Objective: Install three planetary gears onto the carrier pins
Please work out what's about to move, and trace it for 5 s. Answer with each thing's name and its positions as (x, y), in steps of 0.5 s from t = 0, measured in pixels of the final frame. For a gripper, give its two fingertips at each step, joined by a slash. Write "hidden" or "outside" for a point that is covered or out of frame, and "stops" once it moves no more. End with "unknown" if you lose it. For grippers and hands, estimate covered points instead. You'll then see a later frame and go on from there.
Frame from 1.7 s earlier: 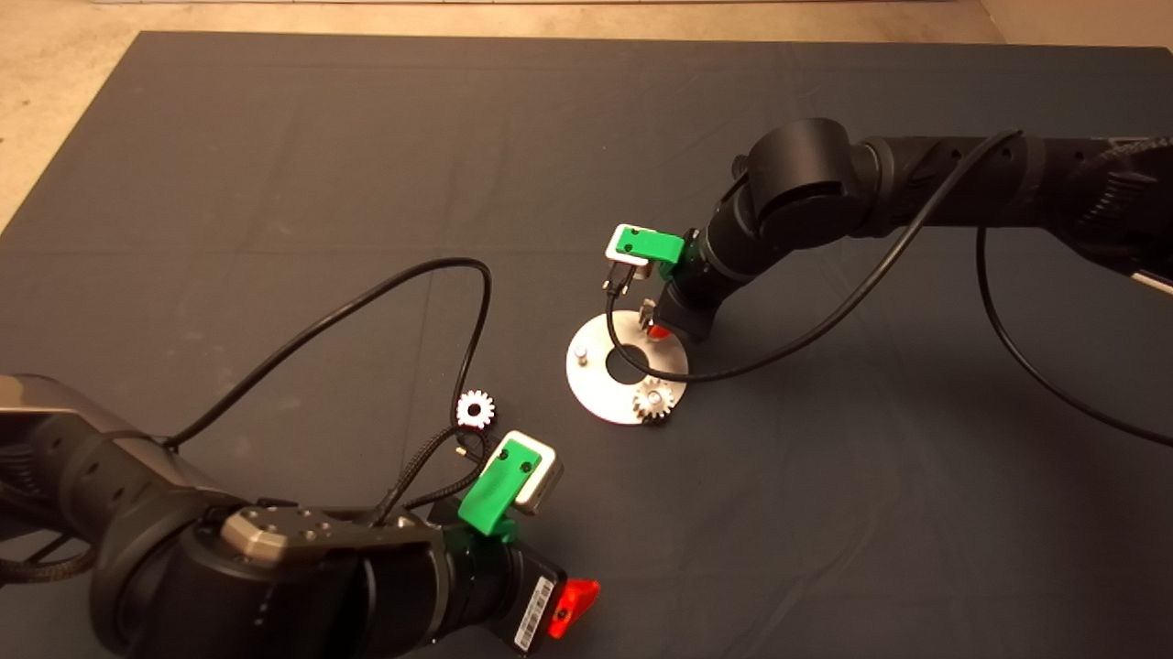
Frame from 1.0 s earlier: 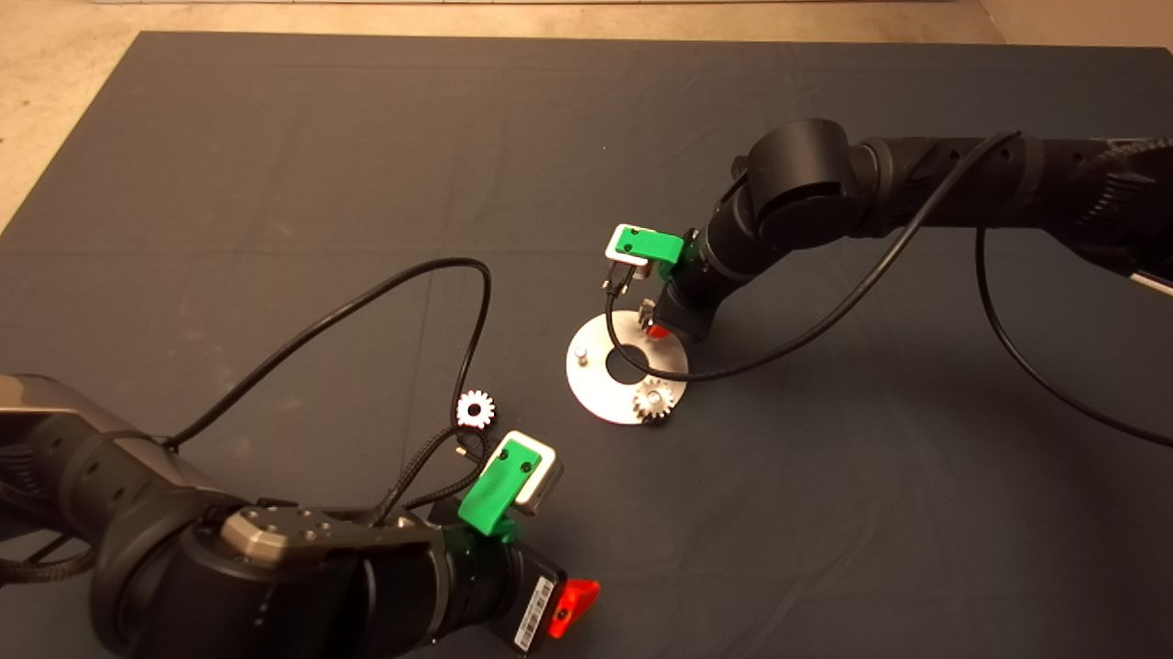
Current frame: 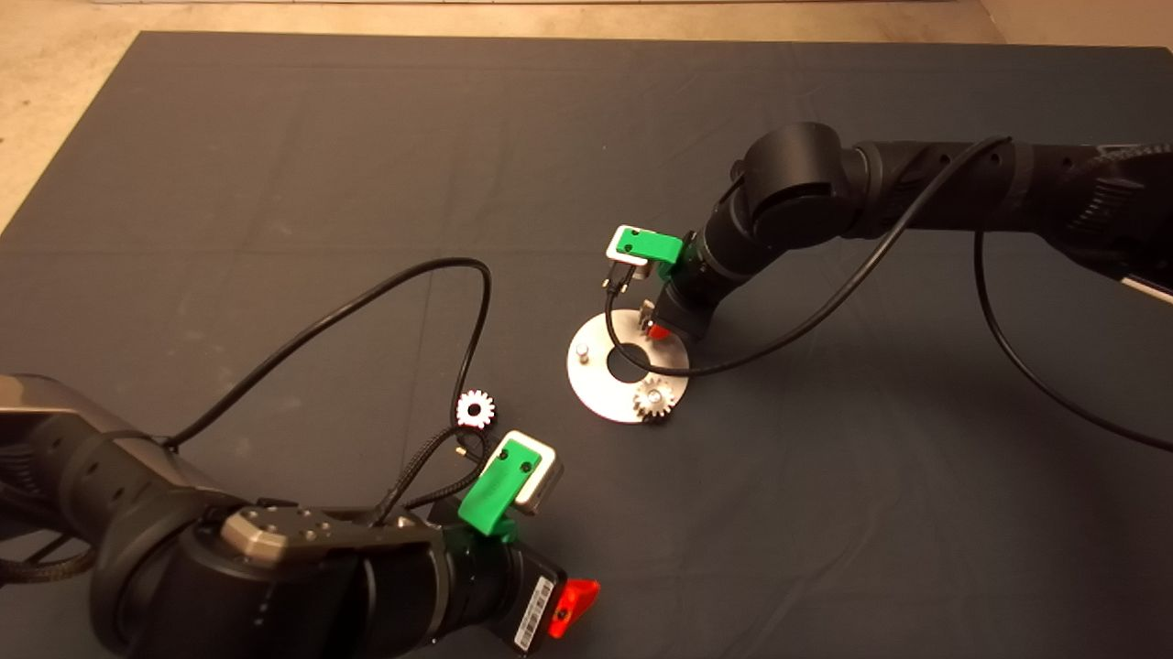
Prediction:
robot's left gripper: (506, 534)/(585, 584) (506, 534)/(585, 584) (506, 534)/(585, 584) (506, 534)/(585, 583) (505, 533)/(584, 582) (494, 527)/(570, 579) (423, 461)/(488, 524) (367, 437)/(429, 498) (375, 432)/(436, 488) (409, 410)/(469, 461) (417, 396)/(477, 445)
robot's right gripper: (655, 326)/(664, 304) (654, 330)/(665, 303) (651, 335)/(667, 298) (647, 339)/(667, 292) (699, 306)/(724, 265) (798, 376)/(821, 327) (873, 363)/(907, 313) (900, 375)/(937, 325) (932, 395)/(969, 343) (943, 402)/(981, 349) (943, 405)/(980, 351)

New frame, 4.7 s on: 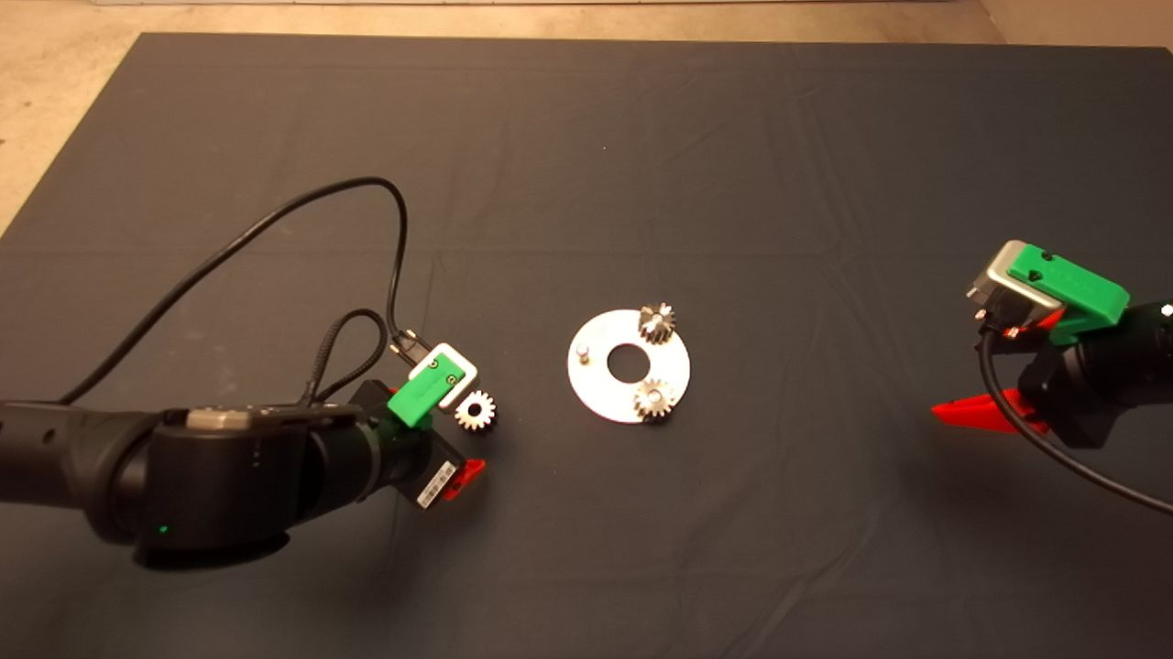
robot's left gripper: (414, 408)/(474, 459) (420, 399)/(479, 447) (429, 393)/(487, 440) (433, 405)/(491, 452) (435, 404)/(493, 451) (445, 404)/(503, 451) (455, 393)/(512, 439) (444, 398)/(501, 443) (443, 397)/(498, 440) (451, 400)/(497, 437) (455, 401)/(496, 433)
robot's right gripper: (943, 404)/(980, 351) (943, 405)/(980, 351) (948, 405)/(986, 352) (949, 410)/(987, 356) (938, 457)/(972, 405) (909, 498)/(938, 446) stops

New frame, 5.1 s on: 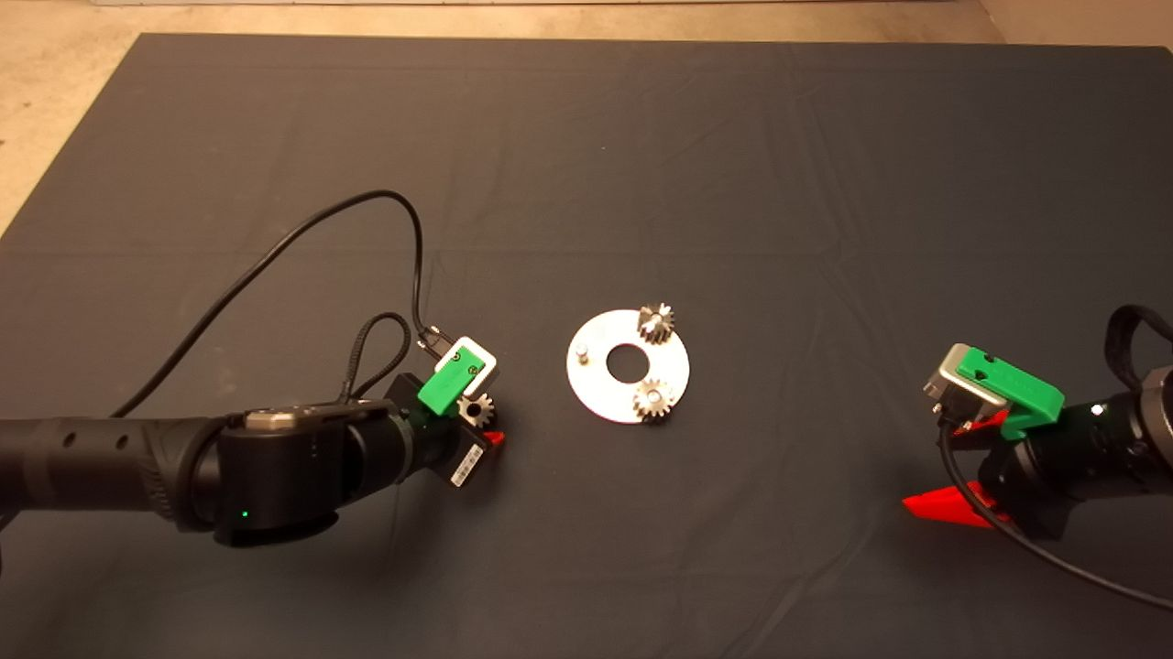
small silver gear: (475, 410) (475, 410) (475, 410) (475, 410) (475, 410) (475, 410) (479, 412) (486, 417) (503, 406) (527, 387) (542, 375)
robot's left gripper: (456, 401)/(495, 432) (457, 401)/(492, 429) (461, 402)/(489, 425) (463, 408)/(488, 428) (464, 409)/(486, 426) (466, 410)/(484, 425) (469, 419)/(484, 432) (471, 429)/(486, 443) (491, 395)/(505, 409) (522, 391)/(535, 405) (528, 375)/(541, 390)

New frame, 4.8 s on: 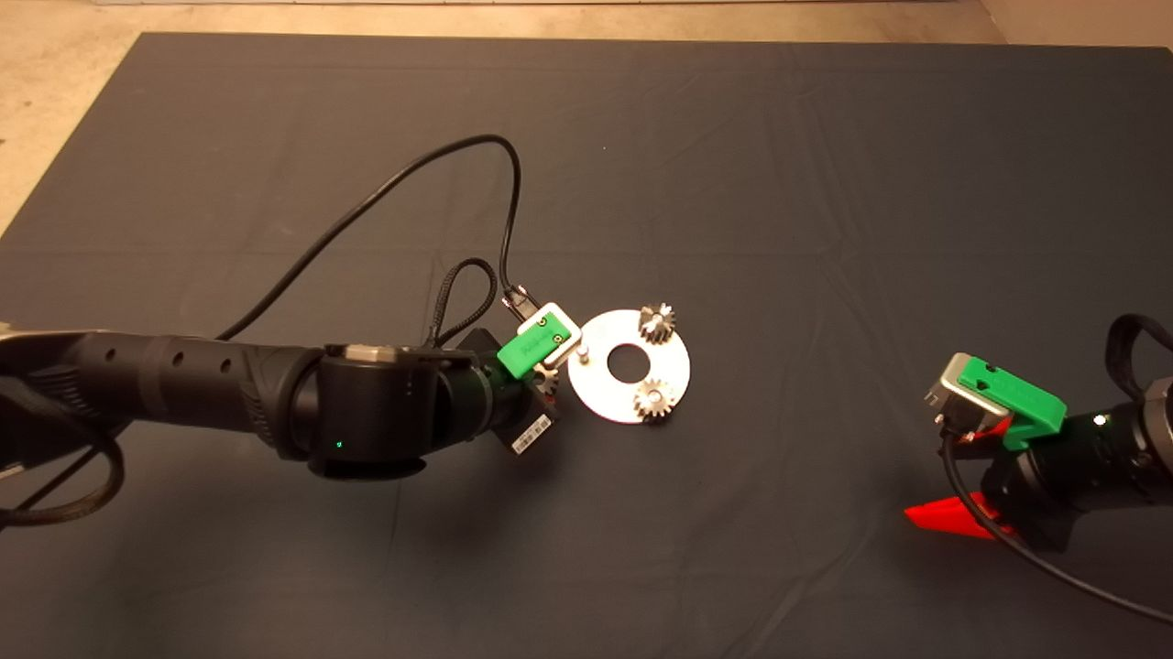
small silver gear: (541, 379) (544, 369) (555, 350) (562, 329) (571, 329) (580, 330) (588, 331) stops
robot's left gripper: (529, 378)/(542, 392) (531, 365)/(544, 379) (541, 352)/(554, 365) (547, 329)/(560, 343) (556, 329)/(569, 343) (569, 329)/(582, 343) (574, 332)/(586, 346) (576, 346)/(588, 359) (580, 351)/(593, 364) (579, 343)/(592, 356) (578, 342)/(590, 355)

